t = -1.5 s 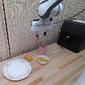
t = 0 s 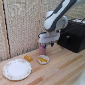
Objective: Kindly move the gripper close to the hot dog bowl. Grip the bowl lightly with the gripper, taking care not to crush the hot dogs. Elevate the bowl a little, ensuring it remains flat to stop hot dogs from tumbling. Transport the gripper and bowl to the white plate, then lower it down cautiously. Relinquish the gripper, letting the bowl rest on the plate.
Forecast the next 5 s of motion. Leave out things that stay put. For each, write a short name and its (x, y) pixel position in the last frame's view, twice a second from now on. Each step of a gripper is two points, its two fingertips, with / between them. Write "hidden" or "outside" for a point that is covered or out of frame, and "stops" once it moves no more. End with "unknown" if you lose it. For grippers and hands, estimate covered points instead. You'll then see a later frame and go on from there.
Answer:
white bowl with hot dog: (43, 60) (43, 60) (43, 60) (43, 60) (43, 60) (46, 60) (45, 55) (41, 52) (35, 50) (27, 50) (18, 57)
gripper: (52, 45)/(46, 47) (54, 50)/(47, 51) (53, 53)/(47, 55) (53, 56)/(47, 58) (53, 58)/(47, 60) (51, 59)/(49, 60) (50, 55)/(50, 55) (50, 47)/(50, 47) (44, 45)/(43, 45) (33, 48)/(33, 48) (23, 55)/(23, 55)

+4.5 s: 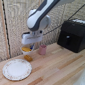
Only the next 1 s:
white bowl with hot dog: (27, 50) (18, 57) (16, 66)
gripper: (33, 48)/(33, 48) (23, 55)/(23, 55) (20, 64)/(20, 64)

